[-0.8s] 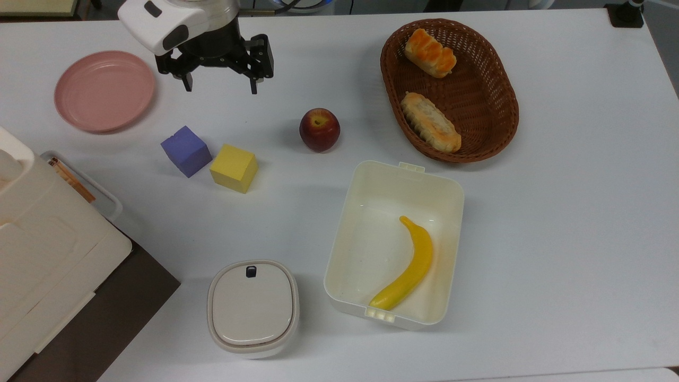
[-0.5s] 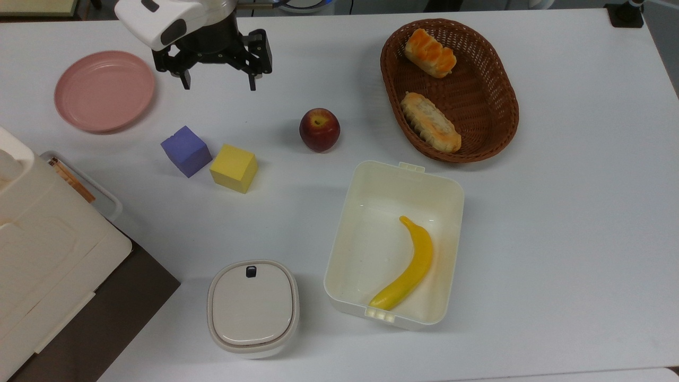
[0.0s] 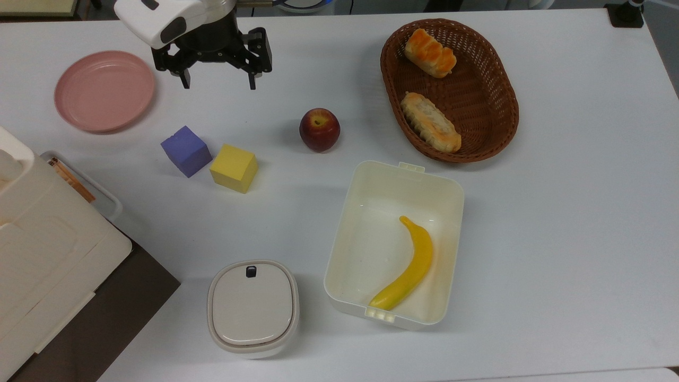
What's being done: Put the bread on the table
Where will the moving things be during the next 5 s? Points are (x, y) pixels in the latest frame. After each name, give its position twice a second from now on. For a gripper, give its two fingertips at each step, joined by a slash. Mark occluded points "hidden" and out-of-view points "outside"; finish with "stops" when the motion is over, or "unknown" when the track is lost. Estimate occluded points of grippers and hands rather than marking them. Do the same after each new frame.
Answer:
gripper: (190, 82)/(250, 83) (190, 82)/(250, 83) (190, 82)/(251, 83) (197, 76)/(256, 77) (201, 73)/(260, 72) (234, 73)/(290, 69) (314, 43)/(362, 25) (378, 34)/(414, 8) (411, 40)/(441, 11) (424, 61)/(454, 37) (423, 68)/(447, 51)

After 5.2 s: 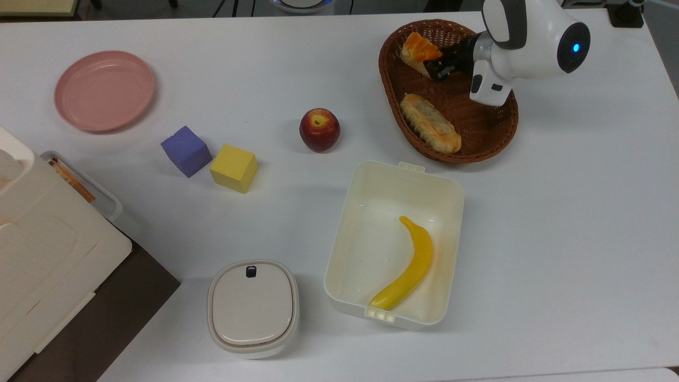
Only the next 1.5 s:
orange glazed bread roll: (424, 56) (427, 43) (350, 42) (283, 105)
gripper: (426, 65)/(442, 54) (435, 51)/(440, 48) (378, 37)/(383, 35) (264, 72)/(280, 71)

